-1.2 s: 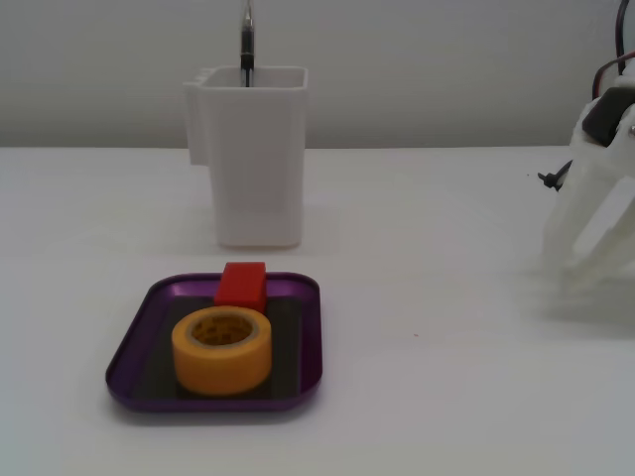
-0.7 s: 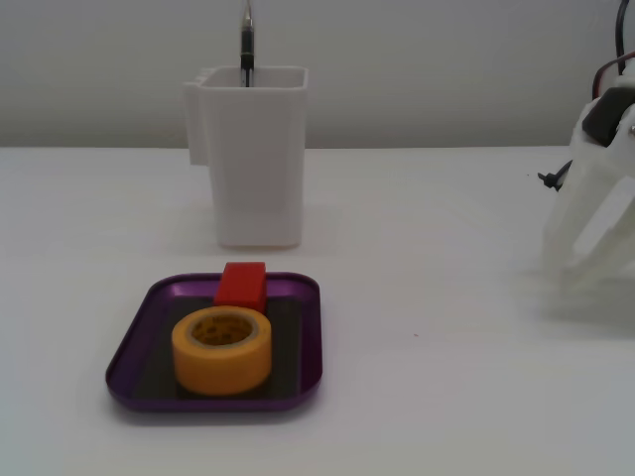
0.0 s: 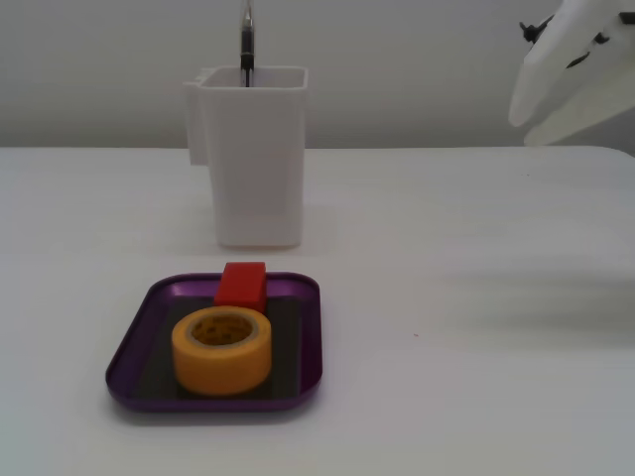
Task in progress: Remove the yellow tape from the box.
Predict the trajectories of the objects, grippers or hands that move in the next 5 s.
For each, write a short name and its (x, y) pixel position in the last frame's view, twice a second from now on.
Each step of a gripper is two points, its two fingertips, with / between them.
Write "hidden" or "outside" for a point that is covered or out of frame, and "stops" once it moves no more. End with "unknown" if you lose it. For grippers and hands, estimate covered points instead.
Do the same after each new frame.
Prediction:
yellow tape roll: (221, 351) (221, 351) (221, 351) (220, 352) (229, 287) (310, 279) (409, 290) (488, 302) (487, 318) stops
white robot gripper: (515, 123)/(529, 142) (374, 242)/(449, 243) (235, 309)/(333, 307) (224, 340)/(305, 348) (241, 285)/(290, 298) (324, 278)/(363, 292) (422, 288)/(457, 303) (496, 299)/(532, 312) (477, 289)/(531, 295) (466, 207)/(532, 219) (509, 253)/(568, 277)

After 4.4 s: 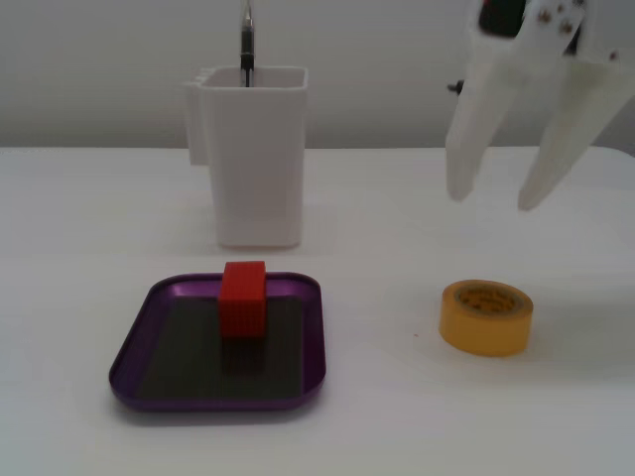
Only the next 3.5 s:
white robot gripper: (457, 197)/(525, 207) (500, 244)/(561, 265) (538, 281)/(589, 311) (554, 286)/(584, 306) (570, 293)/(584, 304) stops

